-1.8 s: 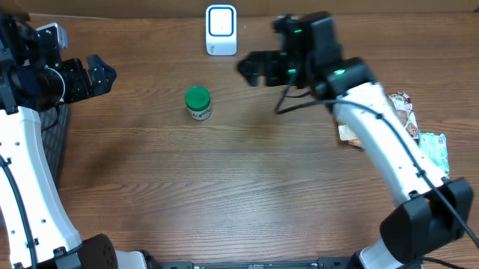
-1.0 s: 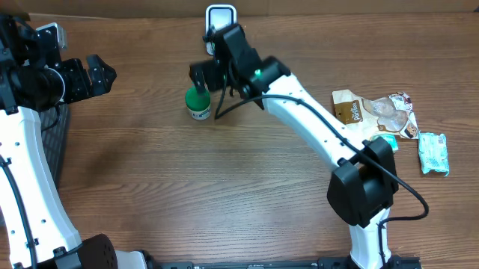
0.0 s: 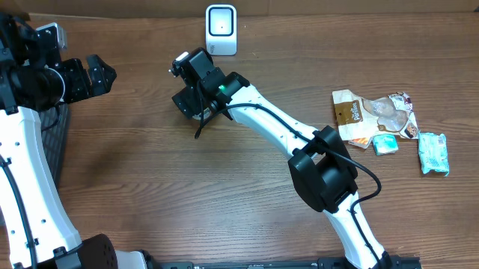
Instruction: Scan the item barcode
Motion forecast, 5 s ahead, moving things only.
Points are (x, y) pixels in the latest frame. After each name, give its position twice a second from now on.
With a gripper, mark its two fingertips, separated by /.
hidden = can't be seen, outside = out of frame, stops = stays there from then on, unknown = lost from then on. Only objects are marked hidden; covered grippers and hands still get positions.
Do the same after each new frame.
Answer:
white jar with green lid: (198, 103) (198, 103) hidden hidden hidden hidden (250, 109) (249, 111) (249, 111) (248, 105) (245, 95)
robot's right gripper: (183, 104)/(205, 84) (187, 105)/(205, 89) (188, 108)/(206, 92) (190, 106)/(205, 93) (208, 105)/(227, 97) (248, 94)/(266, 102) (238, 97)/(269, 107) (236, 112)/(268, 99) (237, 110)/(264, 99) (239, 114)/(262, 104) (241, 113)/(259, 105)

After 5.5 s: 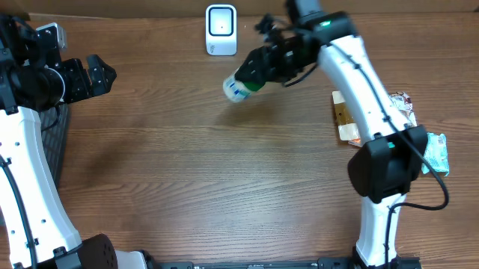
white jar with green lid: (242, 84) (250, 66) (249, 60) hidden (222, 5) (225, 2) (227, 3) (243, 42) (267, 106) (305, 140) (331, 133)
robot's right gripper: (240, 81)/(254, 80) (263, 51)/(262, 55) (249, 61)/(254, 62) (217, 37)/(236, 26) (221, 10)/outside (227, 12)/outside (228, 13)/outside (224, 30)/(236, 12) (258, 113)/(275, 100) (302, 136)/(322, 133) (325, 126)/(347, 127)

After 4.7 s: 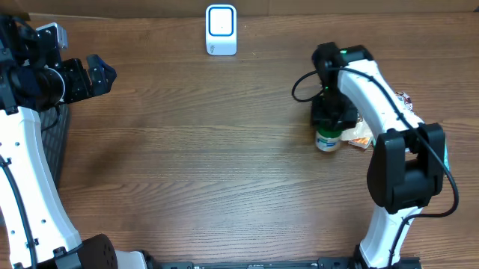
robot's right gripper: (321, 129)/(343, 130) (323, 127)/(352, 129) (319, 122)/(357, 124) (346, 103)/(395, 111) (364, 141)/(416, 150) (364, 104)/(415, 112) (365, 112)/(416, 109) (340, 141)/(381, 137) (330, 155)/(368, 150) stops

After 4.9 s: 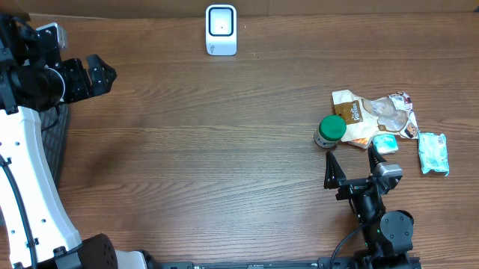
robot's left gripper: (69, 87)/(111, 75) (71, 92)/(113, 80) (95, 145)/(140, 140) (107, 132)/(155, 137) (121, 153)/(163, 156) (123, 156)/(165, 159) stops

